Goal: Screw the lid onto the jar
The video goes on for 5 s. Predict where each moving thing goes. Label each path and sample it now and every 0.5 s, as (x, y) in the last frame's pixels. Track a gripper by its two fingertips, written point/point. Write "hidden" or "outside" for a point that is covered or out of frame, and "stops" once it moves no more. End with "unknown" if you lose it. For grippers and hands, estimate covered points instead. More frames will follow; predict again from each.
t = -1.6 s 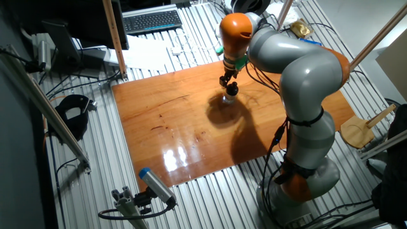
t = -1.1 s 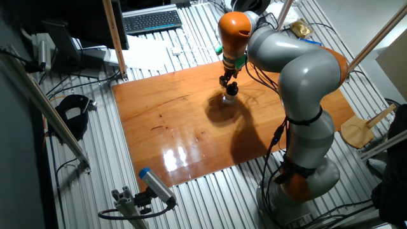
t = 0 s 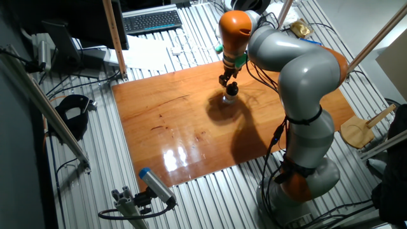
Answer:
gripper: (224, 85)/(233, 77) (224, 85)/(234, 77) (227, 87)/(236, 80) (230, 90)/(237, 84) (228, 91)/(238, 84) (228, 88)/(237, 81) (228, 89)/(237, 82) (228, 91)/(237, 84) stops

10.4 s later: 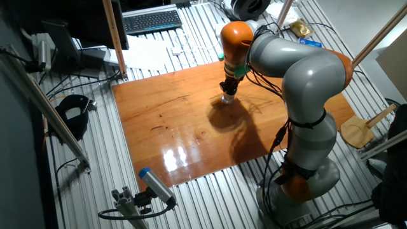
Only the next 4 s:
gripper: (226, 91)/(234, 86) (226, 91)/(235, 87) (226, 91)/(235, 87) (226, 91)/(236, 88) (227, 91)/(236, 88) (225, 90)/(237, 86) (224, 86)/(237, 81) (225, 82)/(237, 78) (229, 80)/(236, 77)

